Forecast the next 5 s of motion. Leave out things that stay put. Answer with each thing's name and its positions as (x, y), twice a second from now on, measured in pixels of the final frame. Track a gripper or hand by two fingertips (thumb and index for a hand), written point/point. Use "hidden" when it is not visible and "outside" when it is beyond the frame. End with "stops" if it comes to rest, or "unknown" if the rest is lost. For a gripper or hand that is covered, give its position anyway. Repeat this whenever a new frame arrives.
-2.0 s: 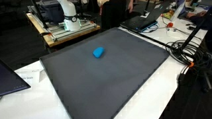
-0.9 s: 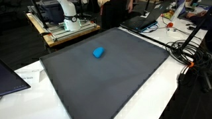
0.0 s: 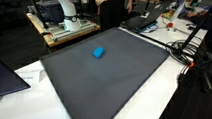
teal scoop: hidden (115, 5) (111, 3) (109, 3) (110, 2) (110, 2) (110, 2) (109, 2) (110, 2) (111, 2) (119, 6)
human hand on the right: (127, 10)/(129, 13) (115, 3)/(117, 7) (112, 1)/(113, 5) (111, 1)/(113, 4) (112, 1)/(113, 3) (113, 1)/(113, 3) (113, 1)/(113, 3) (112, 1)/(113, 3) (116, 2)/(117, 4) (121, 8)/(121, 11) (125, 6)/(125, 9)

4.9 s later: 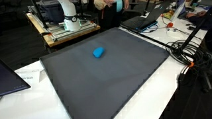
teal scoop: (119, 5) (114, 15) (114, 16) (112, 23) (111, 33) (112, 36) (113, 38) (113, 39) (113, 41) (111, 42) (112, 40)
human hand on the right: (125, 7)/(125, 10) (129, 5)/(129, 8) (125, 4)/(125, 7) (123, 3)/(123, 6) (124, 3)/(124, 6) outside outside outside outside outside outside
gripper: outside outside outside (113, 10)/(114, 9) (113, 24)/(114, 22) (115, 31)/(116, 28) (116, 29)/(117, 28) (117, 30)/(118, 29) (117, 32)/(117, 31) (114, 33)/(114, 33) (115, 30)/(115, 31)

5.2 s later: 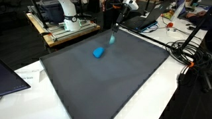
teal scoop: (112, 39) (113, 37) (114, 38) (114, 39) (110, 38) (105, 40) (103, 42) (102, 43) (101, 40) (101, 44) (101, 42)
gripper: (115, 29)/(115, 30) (116, 28)/(116, 29) (116, 28)/(117, 28) (116, 29)/(117, 27) (109, 30)/(110, 26) (102, 36)/(103, 30) (100, 42)/(102, 36) (96, 41)/(99, 35) (93, 42)/(96, 35) (94, 48)/(95, 41) (94, 50)/(95, 43)

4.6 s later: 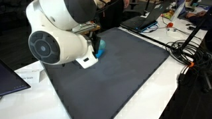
teal scoop: (101, 45) (101, 41) (100, 37) (99, 35) (99, 33) (97, 33) (96, 36) (96, 41) (96, 46) (97, 48) (98, 48)
gripper: (94, 49)/(95, 42) (94, 48)/(95, 41) (92, 38)/(94, 30) (91, 30)/(94, 23) (93, 27)/(97, 22) (93, 27)/(97, 21) (95, 29)/(98, 25) (97, 36)/(100, 32) (98, 43)/(101, 39) (102, 46)/(105, 43) (103, 48)/(106, 44)

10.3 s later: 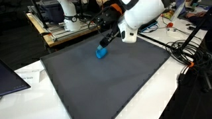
teal scoop: (101, 46) (105, 43) (107, 43) (108, 44) (107, 43) (106, 42) (106, 42) (105, 45) (105, 49) (105, 49) (105, 47)
gripper: (104, 43)/(107, 39) (103, 39)/(107, 34) (103, 39)/(107, 34) (102, 40)/(105, 35) (101, 38)/(105, 33) (99, 37)/(103, 32) (98, 39)/(101, 33) (98, 46)/(101, 40) (97, 52)/(99, 45) (95, 53)/(97, 47) (96, 50)/(98, 44)

